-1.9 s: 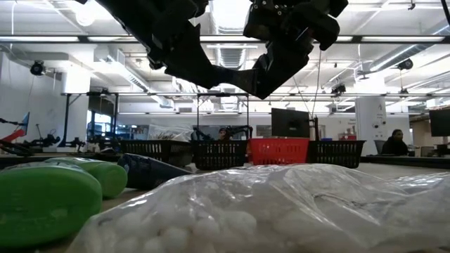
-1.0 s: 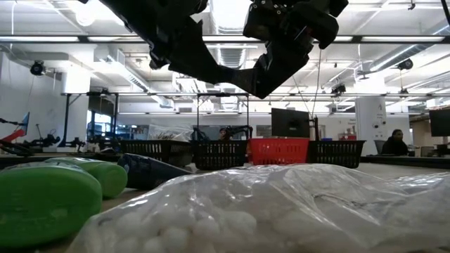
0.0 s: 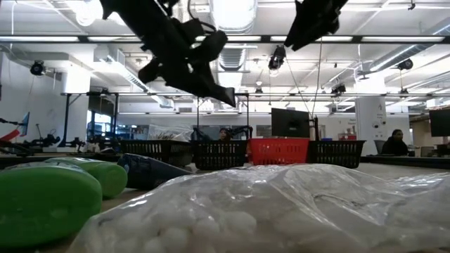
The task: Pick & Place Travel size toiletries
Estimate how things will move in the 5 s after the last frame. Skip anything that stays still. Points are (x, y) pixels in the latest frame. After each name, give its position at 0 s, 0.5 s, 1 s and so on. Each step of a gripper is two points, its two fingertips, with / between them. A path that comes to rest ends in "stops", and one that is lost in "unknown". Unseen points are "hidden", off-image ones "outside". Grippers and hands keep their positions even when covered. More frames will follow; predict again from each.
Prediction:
dark gray toiletry tube: (217, 93) (236, 112) (236, 120) (230, 131) (226, 152) hidden hidden hidden hidden hidden hidden
dark blue toiletry tube: (152, 172) (152, 172) (152, 172) (152, 172) (152, 172) (152, 172) (152, 172) (152, 172) (152, 172) (152, 172) (181, 152)
robot's left gripper: (203, 91)/(213, 88) (221, 111)/(232, 112) (221, 112)/(231, 115) (219, 128)/(231, 130) (223, 129)/(241, 130) (204, 112)/(213, 102) (135, 134)/(157, 114) (132, 148)/(165, 133) (126, 177)/(152, 173) (131, 181)/(143, 181) (181, 127)/(194, 122)
robot's right gripper: (286, 47)/(293, 51) (300, 56)/(307, 59) (301, 59)/(308, 61) (302, 61)/(309, 63) stops

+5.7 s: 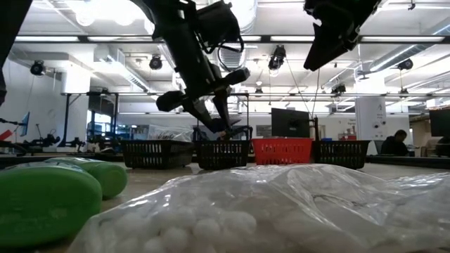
green shampoo bottle: (84, 177) (84, 177) (84, 177) (84, 177) (85, 177) (85, 177) (121, 145) (194, 84) (239, 63) (258, 65) (260, 66)
robot's left gripper: (214, 126)/(224, 122) (207, 126)/(229, 119) (199, 113)/(218, 95) (94, 118)/(48, 102) (103, 141)/(55, 142) (96, 174)/(45, 179) (92, 167)/(75, 170) (196, 67)/(200, 66) (223, 77)/(227, 80) (242, 72)/(247, 74) (244, 71)/(249, 73)
robot's right gripper: (305, 69)/(311, 71) (305, 66)/(310, 68) (306, 66)/(310, 69) (307, 66)/(310, 70) (305, 65)/(308, 69) (304, 64)/(308, 69) (304, 63)/(308, 69) (276, 28)/(282, 50) (269, 41)/(279, 67) (260, 51)/(272, 74) (264, 57)/(270, 70)

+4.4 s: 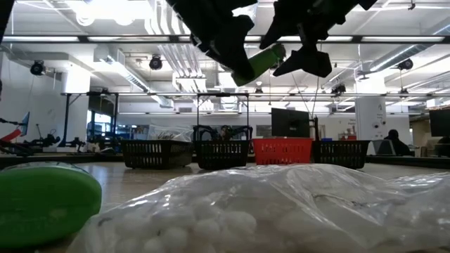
green shampoo bottle: (257, 65) (259, 66) (262, 67) (320, 91) (334, 125) (337, 134) (340, 143) (341, 146) stops
robot's left gripper: (241, 71)/(246, 74) (243, 71)/(248, 74) (243, 71)/(252, 74) (206, 86)/(216, 88) (175, 104)/(180, 103) (156, 100)/(160, 97) (125, 98)/(124, 96) (108, 99)/(46, 79) (98, 126)/(6, 124) (99, 157)/outside (98, 165)/outside
robot's right gripper: (262, 49)/(274, 74) (263, 56)/(271, 71) (267, 61)/(270, 69) (321, 86)/(325, 88) (339, 115)/(342, 118) (324, 128)/(327, 131) (319, 123)/(325, 118) (320, 123)/(326, 121) stops

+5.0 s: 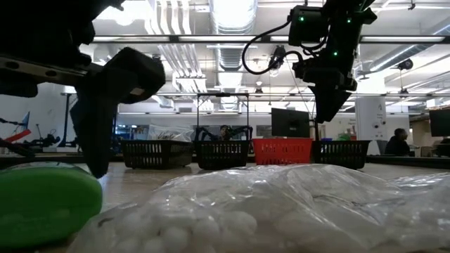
green shampoo bottle: (42, 204) (67, 193) (123, 133) (195, 93) (231, 78) (240, 73) (242, 71) (250, 77) (263, 86) (295, 96) (328, 124)
clear bag of cotton balls: (250, 214) (250, 214) (240, 213) stops
robot's left gripper: (98, 165)/outside (81, 186)/outside (110, 142)/(91, 147) (185, 94)/(188, 97) (215, 86)/(221, 88) (227, 76)/(233, 77) (229, 74)/(236, 75) (229, 75)/(235, 75) (228, 73)/(238, 74) (203, 80)/(215, 82) (200, 81)/(212, 80)
robot's right gripper: (320, 123)/(327, 121) (320, 123)/(328, 122) (307, 114)/(315, 121) (274, 82)/(282, 100) (270, 69)/(281, 94) (261, 60)/(272, 87) (251, 56)/(262, 82) (252, 58)/(260, 79) (256, 70)/(260, 79) (307, 81)/(312, 83) (324, 111)/(331, 111)

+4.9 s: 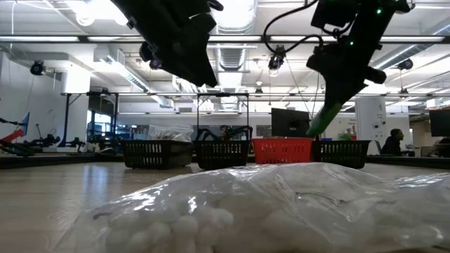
green shampoo bottle: (324, 118) (342, 148) stops
clear bag of cotton balls: (238, 213) (238, 213) (238, 213) (238, 213) (238, 213) (204, 191) (174, 163) (160, 116) (157, 118) (159, 131) (170, 136)
robot's left gripper: (199, 80)/(211, 80) (201, 91)/(209, 83) (195, 99)/(191, 73) (171, 167)/(179, 145) (195, 189)/(204, 171) (165, 192)/(164, 180) (148, 100)/(148, 99) (149, 59)/(149, 59) (154, 95)/(154, 95) (162, 112)/(162, 112) (169, 118)/(169, 118)
robot's right gripper: (327, 108)/(333, 108) (323, 120)/(335, 121) (329, 105)/(338, 109) (339, 99)/(343, 105) (339, 99)/(342, 104) (335, 99)/(339, 103) (332, 98)/(336, 101) (324, 94)/(329, 98) (320, 94)/(329, 99) stops

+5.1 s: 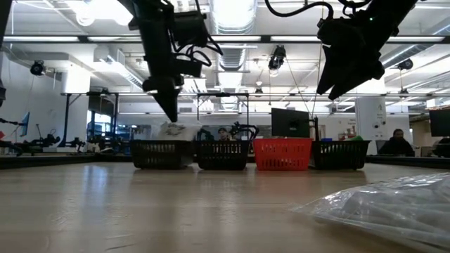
clear bag of cotton swabs: (397, 209) (397, 209) (397, 209) (397, 209) (397, 209) (397, 209) (395, 210) (391, 212) (388, 214) (388, 214) (384, 212)
robot's left gripper: (174, 117)/(174, 117) (168, 120)/(168, 120) (160, 118)/(159, 123) (174, 73)/(184, 70) (195, 54)/(211, 34) (172, 65)/(186, 47) (143, 90)/(150, 80) (129, 95)/(129, 86) (126, 95)/(124, 87) stops
robot's right gripper: (319, 93)/(330, 99) (319, 94)/(330, 100) (320, 95)/(331, 101) (326, 93)/(336, 105) (353, 92)/(357, 113) (383, 82)/(394, 112) (411, 119)/(440, 155) (410, 153)/(443, 199) (410, 161)/(428, 189) (386, 152)/(405, 185) (392, 177)/(411, 215)

